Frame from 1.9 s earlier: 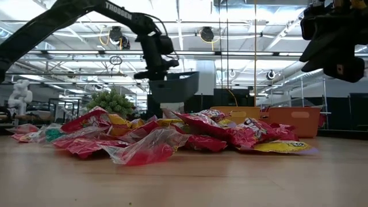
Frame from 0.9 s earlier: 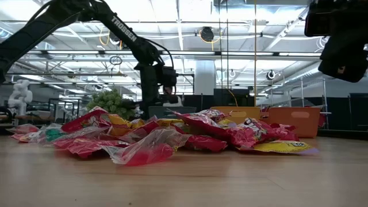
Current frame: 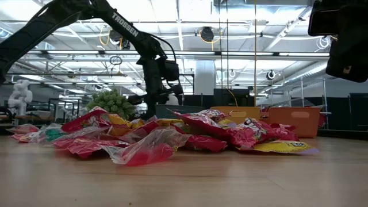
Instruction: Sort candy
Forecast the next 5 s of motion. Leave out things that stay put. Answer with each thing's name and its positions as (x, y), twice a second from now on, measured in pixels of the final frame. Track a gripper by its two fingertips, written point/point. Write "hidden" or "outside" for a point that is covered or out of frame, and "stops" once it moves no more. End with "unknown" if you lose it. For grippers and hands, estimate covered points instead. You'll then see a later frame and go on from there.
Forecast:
robot's left gripper: (158, 119)/(160, 119) (158, 119)/(160, 119) (158, 120)/(160, 119) (158, 120)/(161, 119) (158, 120)/(160, 119) (158, 120)/(160, 119) (152, 121)/(167, 118) (163, 121)/(181, 115) (154, 99)/(172, 96) (150, 42)/(167, 34) (156, 49)/(169, 40)
robot's right gripper: (336, 58)/(333, 68) (349, 49)/(345, 60) (348, 45)/(344, 57) (346, 45)/(344, 57) (346, 45)/(344, 57) (346, 45)/(345, 57) (346, 45)/(344, 57) (346, 46)/(345, 57) (346, 46)/(345, 58) (324, 50)/(324, 60) (272, 31)/(273, 40)

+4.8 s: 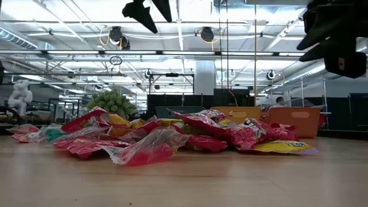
robot's left gripper: (157, 34)/(170, 24) (148, 72)/(156, 57) (132, 58)/(134, 41) (131, 57)/(129, 40) (128, 62)/(127, 45) (128, 62)/(130, 44) stops
robot's right gripper: (298, 50)/(300, 59) outside/(244, 6) (193, 49)/(196, 52) (183, 87)/(186, 88) (187, 92)/(193, 94) (188, 106)/(190, 106) (193, 114)/(195, 113) (192, 113)/(192, 113) (183, 110)/(183, 110) (185, 110)/(186, 108) (207, 69)/(210, 70)

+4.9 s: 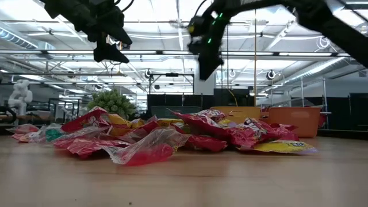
robot's left gripper: (128, 63)/(131, 45) (127, 64)/(130, 47) (132, 60)/(134, 42) (132, 60)/(138, 41) (87, 90)/(102, 85) (89, 123)/(103, 121) (89, 134)/(95, 134) (105, 115)/(106, 115) (100, 117)/(103, 116) (88, 131)/(95, 131) (88, 137)/(91, 138)
robot's right gripper: (201, 79)/(204, 80) (230, 48)/(235, 52) (258, 69)/(264, 76) (258, 54)/(262, 63) (264, 58)/(266, 65) (264, 58)/(267, 66) (289, 79)/(293, 84) (292, 94)/(298, 97) (291, 94)/(297, 96) (291, 94)/(297, 96) (291, 76)/(292, 81)

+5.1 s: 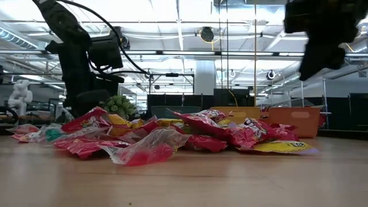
red candy in clear wrapper: (24, 129) (24, 129) (24, 129) (24, 129) (24, 129) (24, 129) (24, 129) (24, 130) (20, 130) (33, 126) (87, 108)
robot's left gripper: (89, 137)/(90, 137) (132, 89)/(132, 88) (178, 78)/(181, 77) (175, 79)/(181, 77) (124, 54)/(131, 51) (49, 89)/(61, 89) (40, 107)/(41, 108) (22, 118)/(22, 122) (19, 127)/(20, 133) (13, 132)/(13, 133) (88, 109)/(88, 109)
robot's right gripper: (302, 74)/(302, 80) (359, 70)/(358, 78) (342, 67)/(342, 75) (342, 62)/(341, 71) (341, 63)/(340, 72) (342, 63)/(340, 72) (339, 56)/(338, 66) (336, 50)/(336, 61) (335, 48)/(335, 60) (334, 44)/(334, 57) (333, 41)/(333, 54)

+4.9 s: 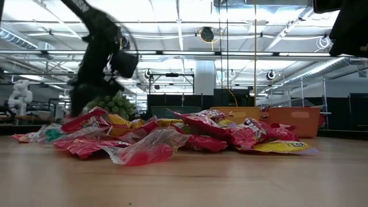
red candy in clear wrapper: (70, 118) (144, 77) (177, 75) hidden hidden hidden hidden hidden hidden hidden hidden
red candy packet: (279, 129) (279, 129) (279, 129) (279, 129) (279, 129) (279, 129) (282, 130) (284, 103) (283, 65) (284, 67) hidden
robot's left gripper: (73, 117)/(73, 117) (155, 71)/(156, 70) (177, 80)/(180, 78) (174, 83)/(181, 80) (158, 62)/(163, 56) (126, 71)/(129, 64) stops
robot's right gripper: (333, 41)/(333, 54) (333, 41)/(333, 54) (328, 43)/(327, 56) (327, 43)/(327, 56) (291, 48)/(293, 58) (270, 85)/(282, 90) (272, 138)/(288, 136) (290, 122)/(292, 122) (277, 65)/(278, 65) (277, 70)/(286, 73) (273, 68)/(289, 74)

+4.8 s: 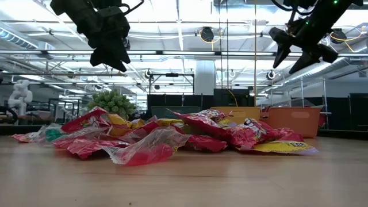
red candy packet: (285, 136) (285, 136) (285, 136) (286, 135) (300, 107) (295, 76) hidden hidden hidden hidden hidden
robot's right gripper: (274, 68)/(289, 74) (266, 65)/(279, 72) (263, 69)/(267, 81) (286, 130)/(287, 133) (308, 128)/(308, 129) (286, 72)/(287, 72) (278, 70)/(285, 72) (273, 71)/(290, 74) (272, 71)/(288, 75) (245, 49)/(253, 63) (244, 107)/(246, 110)

